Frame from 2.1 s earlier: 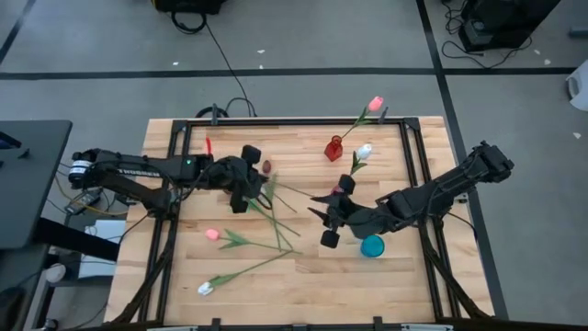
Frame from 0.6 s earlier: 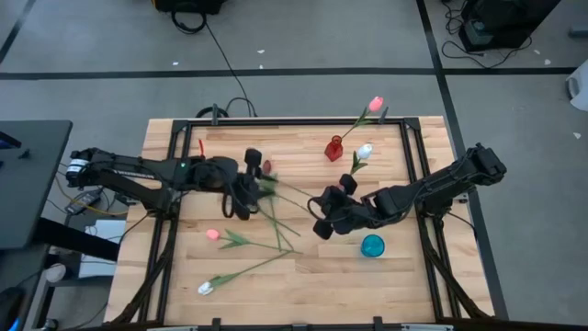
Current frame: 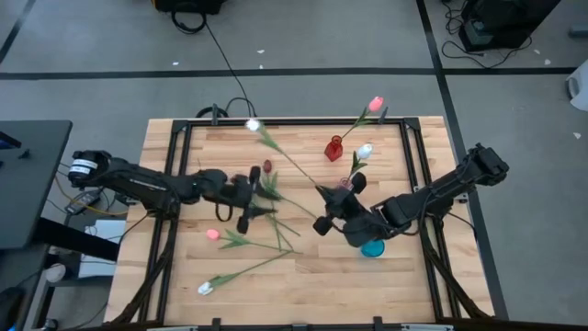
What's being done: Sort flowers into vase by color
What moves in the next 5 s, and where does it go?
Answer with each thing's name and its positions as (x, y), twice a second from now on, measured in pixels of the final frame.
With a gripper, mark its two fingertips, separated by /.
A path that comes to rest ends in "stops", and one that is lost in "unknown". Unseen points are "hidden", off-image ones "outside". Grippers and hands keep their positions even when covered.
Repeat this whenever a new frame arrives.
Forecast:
white tulip: (278, 151) (257, 170) (255, 174) (266, 177) (277, 181) (288, 184) (297, 182) (300, 188) (313, 189) (347, 182) (359, 179)
robot's left gripper: (281, 200)/(279, 210) (278, 175)/(277, 187) (279, 179)/(279, 180) (290, 192)/(290, 192) (290, 207)/(289, 207) (300, 196)/(299, 197) (311, 197)/(311, 198) (311, 196)/(310, 203) (300, 188)/(297, 201) (293, 198)/(290, 210) (291, 198)/(289, 210)
robot's right gripper: (317, 185)/(317, 185) (303, 201)/(303, 201) (304, 206)/(306, 202) (306, 212)/(310, 202) (300, 204)/(304, 195) (295, 195)/(298, 186) (296, 192)/(299, 183) (297, 189)/(298, 189) (313, 193)/(314, 192) (347, 186)/(347, 185) (351, 183)/(352, 182)

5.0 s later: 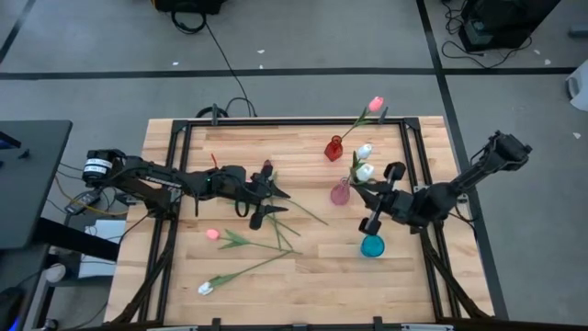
robot's left gripper: (291, 198)/(289, 210) (291, 198)/(289, 210) (291, 197)/(289, 209) (287, 198)/(286, 209) (282, 197)/(281, 209) (278, 202)/(275, 213) (276, 206)/(272, 217) (274, 197)/(273, 208) (285, 196)/(283, 206) (281, 196)/(280, 199) (273, 205)/(273, 207)
robot's right gripper: (351, 183)/(352, 182) (349, 179)/(350, 178) (346, 174)/(347, 173) (359, 174)/(365, 169) (364, 184)/(374, 175) (360, 206)/(367, 194) (315, 242)/(318, 228) (305, 236)/(307, 225) (305, 235)/(307, 224) (305, 234)/(307, 223) (308, 230)/(311, 219)

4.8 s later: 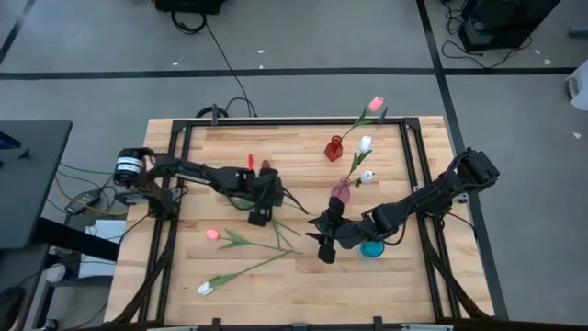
pink tulip: (275, 200) (273, 203) (273, 204) (273, 200) (270, 190) (264, 177) (257, 183) (256, 186) (274, 187) (293, 170) (305, 139)
robot's left gripper: (276, 200)/(275, 202) (273, 209)/(273, 210) (277, 207)/(277, 209) (279, 207)/(277, 215) (284, 229)/(281, 238) (287, 208)/(285, 216) (282, 194)/(279, 204) (281, 189)/(279, 197) (290, 195)/(290, 195) (310, 173)/(310, 174) (316, 135)/(316, 136)
robot's right gripper: (306, 233)/(308, 222) (310, 230)/(313, 219) (314, 228)/(315, 225) (317, 224)/(317, 224) (316, 209)/(317, 208) (313, 204)/(313, 203) (304, 213)/(304, 212) (301, 215)/(302, 214) (312, 218)/(314, 210) (346, 208)/(346, 199) (358, 190)/(359, 181)

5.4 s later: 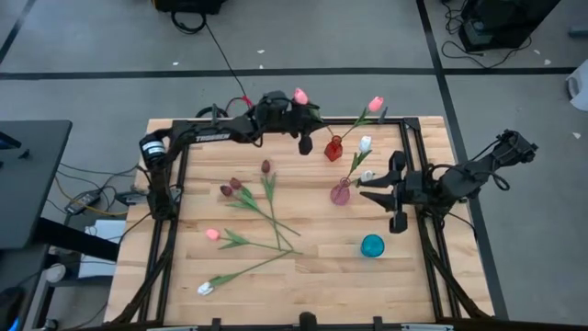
pink tulip: (315, 115) (316, 116) (319, 116) (325, 117) (329, 120) (328, 124) (328, 130) (328, 131) (330, 132) (335, 137) (345, 147)
robot's left gripper: (329, 122)/(329, 123) (326, 118)/(326, 118) (328, 121)/(328, 121) (333, 128)/(333, 129) (337, 135)/(337, 137) (326, 133)/(325, 144) (317, 139)/(314, 149) (316, 140)/(313, 149) (329, 129)/(328, 139) (327, 127)/(326, 137) (316, 120)/(315, 130)
robot's right gripper: (360, 192)/(360, 184) (357, 193)/(358, 185) (357, 191)/(358, 182) (352, 189)/(353, 181) (355, 189)/(355, 181) (355, 188)/(355, 179) (354, 184)/(355, 176) (354, 174)/(356, 166) (346, 134)/(351, 128) (333, 127)/(338, 122) (339, 142)/(341, 135)

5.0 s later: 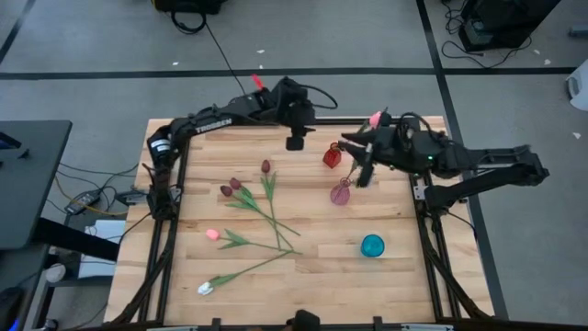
pink tulip: (246, 242) (246, 242) (246, 242) (246, 242) (246, 242) (246, 242) (246, 242) (246, 242) (248, 235) (260, 220) (277, 206)
robot's left gripper: (316, 120)/(315, 130) (294, 146)/(293, 155) (268, 182)/(267, 190) (263, 201)/(261, 209) (268, 204)/(268, 212) (255, 232)/(254, 240) (257, 236)/(257, 244) (255, 240)/(254, 248) (249, 242)/(249, 243) (269, 213)/(268, 213) (279, 207)/(279, 207)
robot's right gripper: (339, 142)/(341, 135) (356, 168)/(357, 160) (350, 176)/(350, 169) (353, 204)/(352, 195) (343, 209)/(344, 201) (337, 212)/(339, 203) (333, 214)/(335, 206) (332, 215)/(333, 207) (327, 215)/(328, 207) (323, 217)/(324, 208) (322, 215)/(324, 204)

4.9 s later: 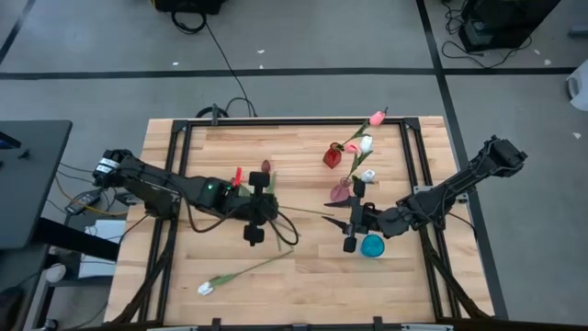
pink tulip: (276, 206) (281, 208) (281, 208) (282, 207) (283, 199) (284, 172) (279, 178) (282, 177) (283, 175) (290, 171) (294, 168)
robot's left gripper: (277, 205)/(277, 205) (283, 208)/(283, 208) (283, 207)/(282, 207) (283, 206)/(283, 207) (286, 199)/(285, 209) (295, 230)/(293, 239) (303, 197)/(302, 205) (301, 181)/(300, 194) (300, 180)/(300, 182) (315, 183)/(315, 183) (303, 188)/(303, 189)
robot's right gripper: (322, 216)/(324, 205) (323, 214)/(324, 205) (321, 219)/(323, 210) (323, 214)/(323, 214) (323, 211)/(323, 211) (331, 192)/(331, 192) (331, 201)/(331, 201) (328, 207)/(329, 207) (325, 212)/(327, 205) (360, 206)/(363, 191) (360, 205)/(364, 191)

